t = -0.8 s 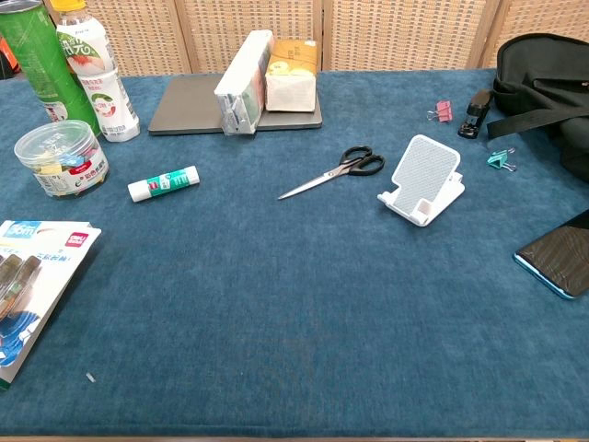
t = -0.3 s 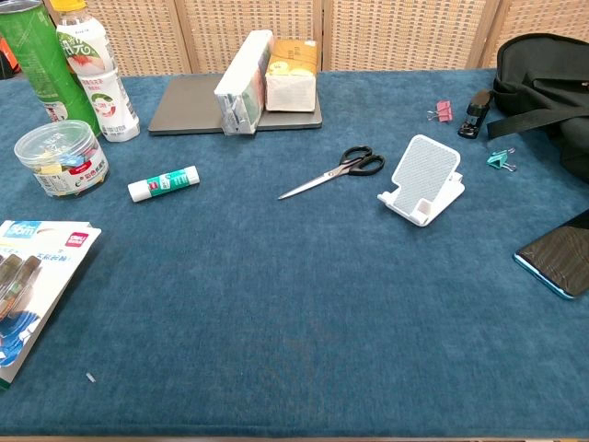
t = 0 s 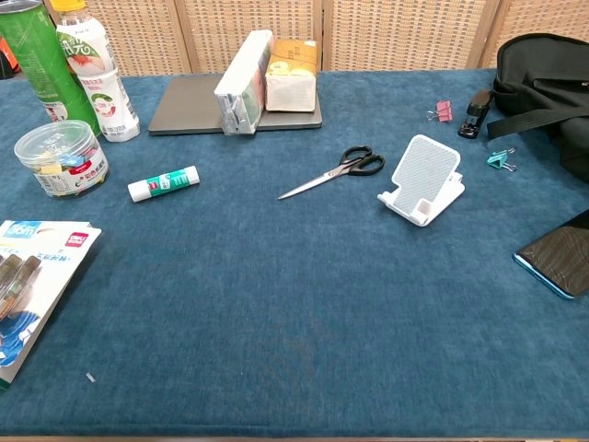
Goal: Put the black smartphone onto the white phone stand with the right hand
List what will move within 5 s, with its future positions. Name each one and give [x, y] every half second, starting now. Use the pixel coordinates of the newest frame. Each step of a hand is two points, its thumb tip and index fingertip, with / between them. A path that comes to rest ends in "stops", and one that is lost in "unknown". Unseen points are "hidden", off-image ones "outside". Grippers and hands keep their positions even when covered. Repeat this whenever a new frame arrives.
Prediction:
black smartphone: [585, 247] [585, 247] [585, 247] [585, 247] [585, 247] [587, 226] [581, 168] [543, 84] [490, 69] [465, 84] [458, 95]
right robot hand: outside [587, 184]/[546, 166] [587, 216]/[537, 196] [587, 228]/[523, 202] [587, 241]/[521, 214] [587, 226]/[553, 184] [587, 169]/[561, 122] [573, 89]/[511, 51] [535, 84]/[451, 44] [503, 97]/[425, 51] [492, 103]/[413, 71]

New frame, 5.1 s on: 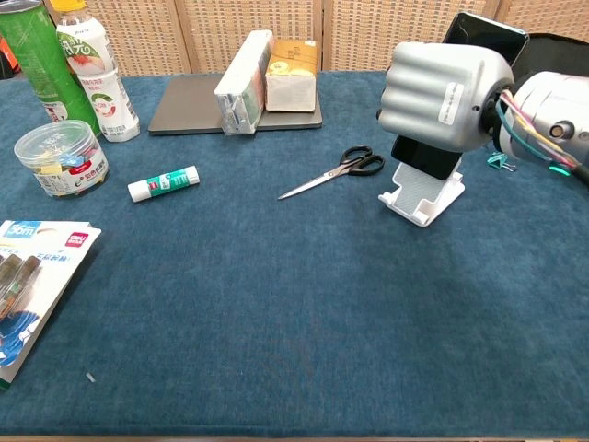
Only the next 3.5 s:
black smartphone: [455, 99] [438, 118] [434, 135] [428, 146] [423, 146] [429, 146] stops
right robot hand: [488, 106]/[409, 77] [475, 120]/[397, 96] [469, 134]/[391, 107] [463, 141]/[379, 114] [461, 134]/[366, 103] [468, 116]/[365, 63] [462, 53]/[360, 23] outside

